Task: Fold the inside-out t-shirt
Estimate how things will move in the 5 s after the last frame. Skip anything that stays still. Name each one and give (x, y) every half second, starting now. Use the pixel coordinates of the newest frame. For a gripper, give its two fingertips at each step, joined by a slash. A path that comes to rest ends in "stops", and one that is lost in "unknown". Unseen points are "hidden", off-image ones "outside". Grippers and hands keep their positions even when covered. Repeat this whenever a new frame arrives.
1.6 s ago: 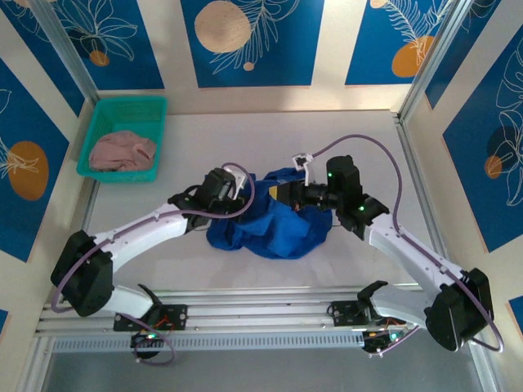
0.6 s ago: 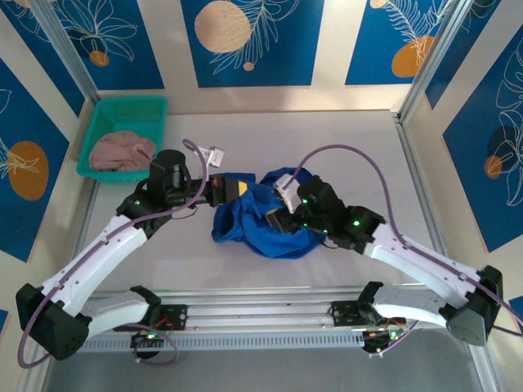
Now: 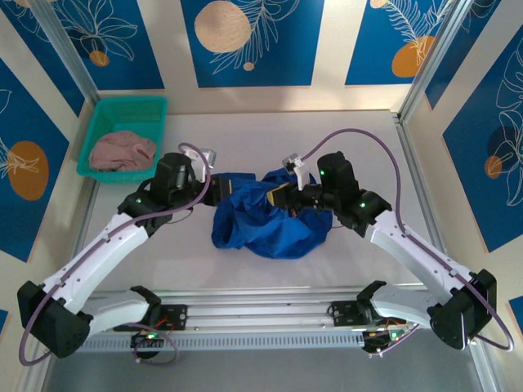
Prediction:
robot's left gripper: (224, 183)/(230, 184) (232, 202)/(245, 208) (254, 203)/(259, 205) (253, 185)/(253, 185) (253, 184)/(253, 184) (254, 185)/(254, 185) (254, 186)/(254, 186) (244, 179)/(244, 179) (234, 186)/(238, 186) (240, 193)/(251, 202) (262, 191)/(272, 200)
robot's right gripper: (268, 195)/(269, 195) (268, 190)/(269, 190) (269, 190)/(270, 190) (293, 176)/(304, 173) (282, 205)/(292, 198) (267, 199)/(278, 194) (269, 193)/(270, 192) (293, 186)/(293, 186) (291, 184)/(291, 184) stops

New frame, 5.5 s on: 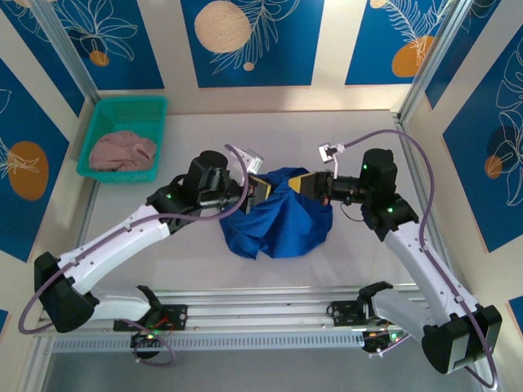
robot's left gripper: (268, 186)/(269, 187) (243, 160)/(243, 160) (238, 162)/(239, 163) (274, 189)/(288, 199) (262, 184)/(267, 187) (247, 174)/(247, 174) (247, 173)/(247, 173) (248, 172)/(248, 172) (247, 172)/(247, 172) (236, 171)/(236, 171) (233, 175)/(239, 179)
robot's right gripper: (291, 181)/(291, 181) (304, 172)/(304, 172) (309, 170)/(309, 170) (300, 169)/(300, 169) (302, 172)/(302, 171) (307, 171)/(307, 171) (302, 182)/(308, 180) (270, 200)/(287, 184) (271, 190)/(279, 183) (289, 164)/(290, 164) (274, 161)/(275, 161)

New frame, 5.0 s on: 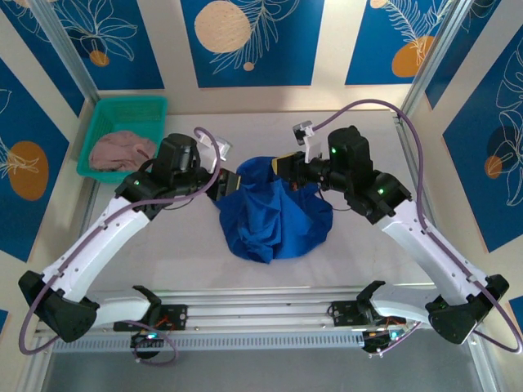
robot's left gripper: (233, 175)/(239, 178) (244, 175)/(255, 179) (237, 185)/(242, 187) (228, 179)/(228, 179) (227, 186)/(230, 187) (226, 191)/(239, 205) (254, 201)/(266, 229) (272, 201)/(279, 225) (273, 201)/(275, 204) (248, 190)/(248, 190) (235, 177)/(235, 177)
robot's right gripper: (274, 161)/(275, 161) (273, 160)/(273, 160) (276, 159)/(276, 159) (289, 163)/(290, 163) (289, 170)/(289, 170) (293, 175)/(293, 175) (287, 170)/(287, 170) (286, 170)/(286, 170) (286, 170)/(286, 170) (290, 164)/(291, 164) (285, 161)/(286, 161)

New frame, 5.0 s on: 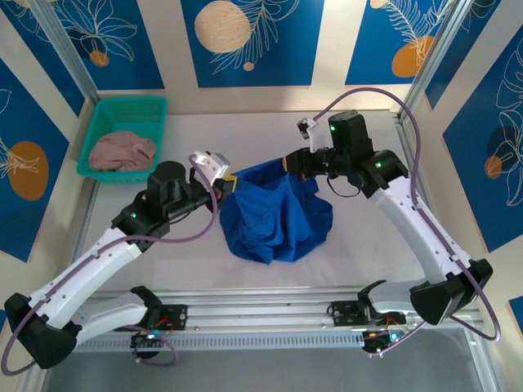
blue t-shirt: (272, 210) (266, 211) (263, 210) (260, 192) (257, 174) (249, 177) (237, 194) (237, 194) (237, 194) (237, 184) (238, 166)
robot's left gripper: (235, 176)/(235, 176) (201, 159)/(201, 159) (188, 159)/(188, 159) (165, 146)/(165, 146) (133, 113)/(133, 113) (138, 125)/(138, 125) (144, 159)/(144, 159) (145, 158)/(145, 158) (146, 157)/(146, 157) (146, 156)/(146, 156) (97, 87)/(97, 87)
robot's right gripper: (285, 161)/(286, 161) (297, 175)/(311, 174) (295, 198)/(309, 199) (319, 170)/(320, 170) (349, 137)/(350, 137) (315, 152)/(317, 152) (304, 183)/(314, 185) (299, 181)/(310, 184) (302, 183)/(304, 184) (315, 165)/(316, 165) (382, 98)/(382, 98)

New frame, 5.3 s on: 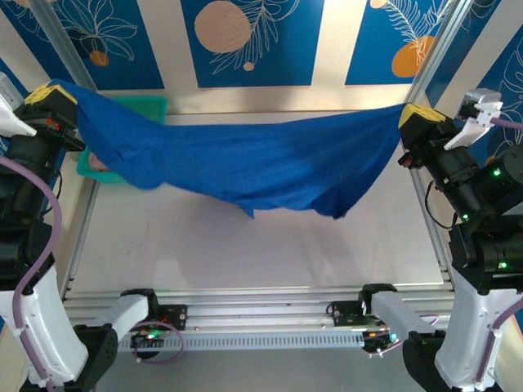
blue t-shirt: (239, 156) (235, 137) (232, 118) (234, 129) (244, 186) (247, 200) stops
robot's left gripper: (62, 81)/(62, 81) (129, 89)/(129, 89) (83, 21)/(83, 21) (16, 43)/(16, 43) (134, 43)/(134, 43) (185, 103)/(200, 98) (191, 147)/(209, 141) (239, 214)/(258, 219) (307, 227)/(316, 247) (312, 235)/(312, 235) (302, 228)/(302, 228)
robot's right gripper: (409, 105)/(410, 105) (363, 105)/(364, 105) (387, 50)/(387, 50) (428, 82)/(429, 82) (379, 68)/(379, 68) (334, 115)/(343, 116) (324, 196)/(335, 199) (340, 235)/(350, 240) (346, 232)/(347, 233) (345, 212)/(346, 213) (330, 207)/(341, 211)

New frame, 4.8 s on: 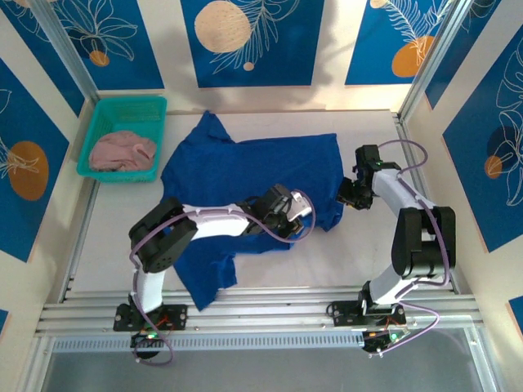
blue t-shirt: (244, 198) (244, 198) (244, 198) (244, 198) (244, 198) (244, 198) (244, 198) (244, 198) (244, 198) (248, 194) (254, 186)
robot's left gripper: (301, 226)/(301, 226) (304, 230)/(304, 230) (301, 229)/(301, 229) (301, 229)/(301, 229) (302, 229)/(302, 229) (309, 224)/(309, 224) (310, 225)/(310, 226) (302, 220)/(309, 228) (223, 236)/(237, 241) (192, 255)/(208, 254) (233, 211)/(247, 212)
robot's right gripper: (340, 200)/(347, 203) (323, 222)/(336, 226) (342, 220)/(343, 221) (328, 217)/(338, 221) (331, 219)/(331, 219) (339, 199)/(339, 199) (342, 201)/(342, 201) (344, 207)/(345, 207) (339, 208)/(339, 208) (336, 207)/(337, 207) (344, 203)/(344, 203)

